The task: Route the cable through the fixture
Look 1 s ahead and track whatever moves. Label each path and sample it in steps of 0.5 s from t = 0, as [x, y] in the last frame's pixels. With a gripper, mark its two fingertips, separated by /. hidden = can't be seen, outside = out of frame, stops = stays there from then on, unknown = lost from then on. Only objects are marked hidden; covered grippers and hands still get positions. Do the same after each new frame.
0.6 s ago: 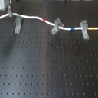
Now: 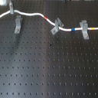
robot gripper: [12, 14]/[13, 12] [12, 14]/[12, 13] [11, 16]/[11, 14]

